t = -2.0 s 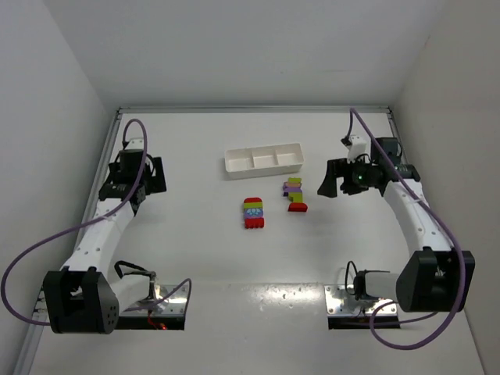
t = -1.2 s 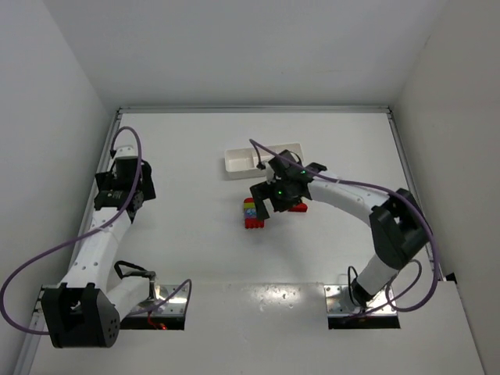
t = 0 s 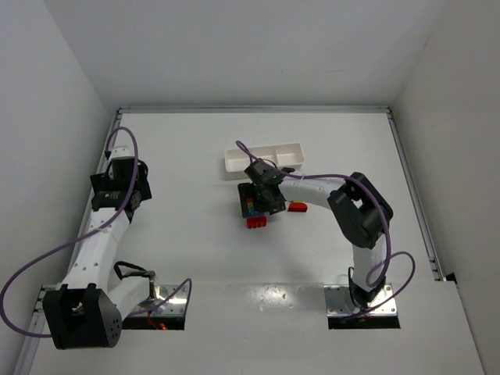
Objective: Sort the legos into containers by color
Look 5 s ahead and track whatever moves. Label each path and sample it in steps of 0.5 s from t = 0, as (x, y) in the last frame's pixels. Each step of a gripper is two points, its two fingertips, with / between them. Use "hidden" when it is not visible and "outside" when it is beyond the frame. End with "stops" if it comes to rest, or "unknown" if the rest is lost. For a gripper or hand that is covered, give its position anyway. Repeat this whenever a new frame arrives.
red rounded brick: (255, 200) hidden (250, 197) (237, 197) (230, 194) (228, 193) (225, 191) (222, 188) (221, 186) (224, 186) (226, 186)
long lime brick: (255, 205) hidden (253, 201) (244, 199) (237, 196) (235, 194) (232, 192) (229, 190) (228, 188) (231, 188) (232, 189)
purple oval brick with blue picture: (255, 212) (258, 210) hidden hidden hidden hidden hidden (263, 215) (253, 209) (215, 208) (215, 208)
red rectangular brick: (256, 222) (259, 220) (267, 214) (264, 205) hidden hidden hidden (270, 219) (260, 214) (224, 212) (223, 212)
robot's left gripper: (106, 200)/(136, 193) (109, 199)/(139, 193) (168, 182)/(190, 190) (209, 178)/(222, 183) (222, 185)/(232, 189) (229, 188)/(232, 189) (224, 184)/(228, 186) (221, 183)/(225, 185) (224, 182)/(227, 184) (226, 181)/(228, 183) (229, 182)/(230, 184)
robot's right gripper: (245, 216)/(270, 213) (249, 213)/(266, 211) (254, 209)/(265, 195) (246, 212)/(251, 194) (238, 208)/(243, 190) (238, 206)/(243, 188) (260, 208)/(266, 191) (261, 225)/(268, 212) (248, 204)/(257, 192) (239, 202)/(243, 189) (234, 194)/(235, 187)

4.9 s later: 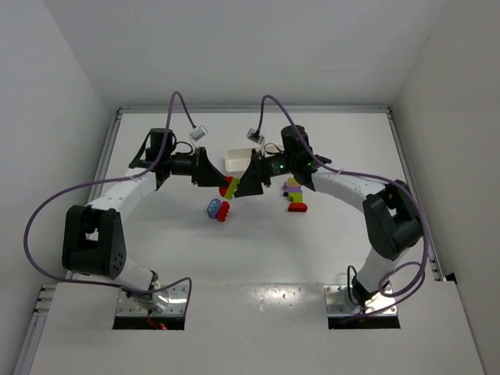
red rounded brick: (225, 186) (228, 188) (230, 188) (233, 178) (235, 161) (230, 156) (237, 160) (243, 164) stops
long lime brick: (232, 188) (234, 193) (236, 194) (249, 185) (272, 168) (283, 147) (290, 145) hidden (291, 160) stops
robot's left gripper: (229, 181)/(230, 184) (235, 185)/(235, 187) (234, 183)/(235, 185) (223, 157)/(224, 159) (238, 157)/(243, 159) (230, 149)/(237, 151) (238, 152)/(245, 154) (237, 153)/(250, 158) (220, 154)/(230, 167) (204, 206)/(198, 227) (215, 196)/(205, 218)
robot's right gripper: (234, 194)/(235, 186) (232, 191)/(233, 184) (236, 190)/(236, 186) (245, 203)/(245, 199) (272, 156)/(278, 153) (282, 143)/(289, 141) (290, 144)/(297, 142) (287, 157)/(298, 153) (285, 154)/(301, 136) (280, 181)/(291, 166) (281, 182)/(292, 167)

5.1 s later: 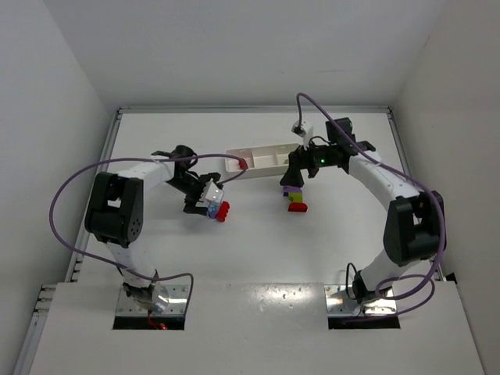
purple oval brick with blue picture: (215, 208) (215, 208) (216, 207) (222, 201) (232, 186) (235, 184) (224, 178) (201, 166) (202, 160) (225, 143) (260, 146)
red rectangular brick: (223, 212) (223, 212) (225, 210) (231, 202) (242, 186) (246, 182) (244, 166) (239, 139) (237, 159) (236, 163) (236, 163)
robot's left gripper: (216, 193)/(207, 215) (219, 198)/(209, 219) (221, 201)/(214, 217) (225, 192)/(221, 209) (235, 177)/(233, 195) (239, 176)/(237, 195) (223, 171)/(224, 189) (198, 159)/(206, 175) (196, 153)/(206, 168) (221, 138)/(231, 150) (255, 142)/(265, 152)
robot's right gripper: (281, 182)/(292, 168) (280, 184)/(292, 171) (278, 180)/(291, 170) (269, 178)/(283, 174) (248, 187)/(259, 186) (242, 184)/(246, 184) (252, 176)/(255, 177) (236, 141)/(241, 140) (233, 161)/(244, 157) (245, 140)/(266, 133) (301, 135)/(327, 130)

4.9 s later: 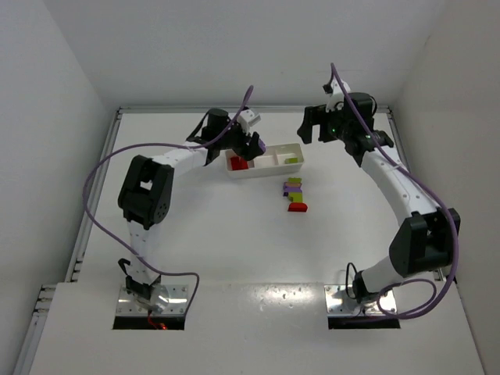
purple oval brick with blue picture: (259, 146) (268, 147) (266, 160) stops
red rounded brick: (298, 207) (298, 207) (298, 207) (298, 207) (298, 207) (298, 212) (288, 256) stops
chunky lime brick: (295, 196) (295, 196) (295, 196) (295, 196) (295, 196) (297, 196) (296, 197) (298, 196) (304, 199) stops
flat purple brick: (292, 191) (292, 191) (292, 191) (292, 191) (292, 191) (292, 191) (294, 191) (295, 191) (301, 193) stops
purple brick with orange print: (292, 184) (292, 184) (292, 184) (292, 184) (292, 184) (292, 185) (294, 184) (293, 184) (298, 188) stops
robot's left gripper: (254, 141)/(263, 152) (263, 141)/(273, 152) (258, 148)/(271, 162) (245, 115)/(264, 127) (209, 120)/(231, 128) (202, 126)/(225, 134) (207, 147)/(227, 157) (235, 172)/(248, 186) (262, 214)/(265, 239) (276, 229)/(274, 256) (293, 243)/(290, 260)
robot's right gripper: (299, 131)/(325, 125) (314, 142)/(341, 137) (310, 172)/(335, 169) (297, 190)/(322, 188) (292, 197)/(311, 195) (292, 203)/(306, 202) (295, 203)/(303, 202) (298, 200)/(304, 196) (308, 199)/(315, 195) (320, 197)/(328, 195) (330, 199)/(338, 199)

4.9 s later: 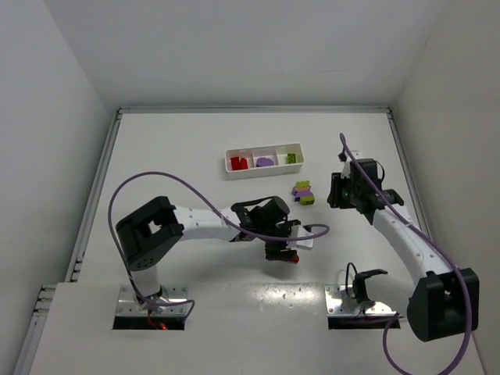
red rounded brick: (288, 256) hidden hidden hidden (239, 139) (235, 160) stops
robot's left gripper: (292, 242)/(289, 261) (298, 254)/(294, 269) (291, 256)/(289, 265) (272, 192)/(275, 200) (236, 147)/(242, 151) (234, 144)/(247, 152) (227, 136)/(242, 142) (226, 130)/(241, 138) (239, 144)/(252, 156) (234, 144)/(248, 156) (231, 145)/(246, 157)
robot's right gripper: (329, 199)/(338, 199) (335, 184)/(344, 185) (336, 179)/(345, 180) (326, 166)/(334, 166) (299, 137)/(307, 136) (290, 140)/(297, 140) (290, 148)/(296, 147) (280, 156)/(295, 152) (297, 173)/(319, 164) (299, 200)/(321, 194) (294, 193)/(316, 189)

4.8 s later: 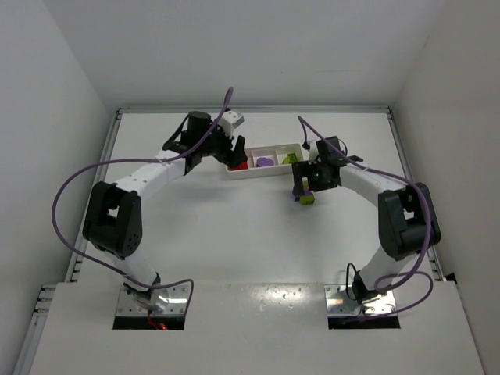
chunky lime brick: (307, 200) (309, 203) (311, 206) (309, 207) (303, 205) hidden hidden (317, 198) (320, 181) (320, 168) (318, 160)
flat purple brick: (304, 195) (306, 198) (308, 201) (304, 202) (298, 202) hidden hidden hidden (318, 164) (317, 162) (317, 153)
short flat lime brick: (302, 184) hidden hidden hidden (290, 192) hidden (269, 180) (272, 151) (284, 140) (288, 150) (285, 152)
robot's left gripper: (233, 146)/(247, 158) (228, 144)/(242, 155) (226, 143)/(241, 154) (235, 167)/(246, 178) (266, 179)/(271, 186) (267, 184)/(273, 189) (267, 182)/(270, 184) (263, 145)/(265, 147) (287, 145)/(292, 148) (285, 144)/(294, 149) (279, 155)/(288, 160)
robot's right gripper: (295, 193)/(317, 189) (294, 195)/(316, 191) (296, 191)/(311, 189) (296, 201)/(310, 196) (279, 202)/(288, 190) (268, 198)/(277, 183) (266, 196)/(275, 180) (291, 197)/(304, 184) (312, 161)/(329, 160) (308, 154)/(325, 157) (313, 149)/(328, 156)

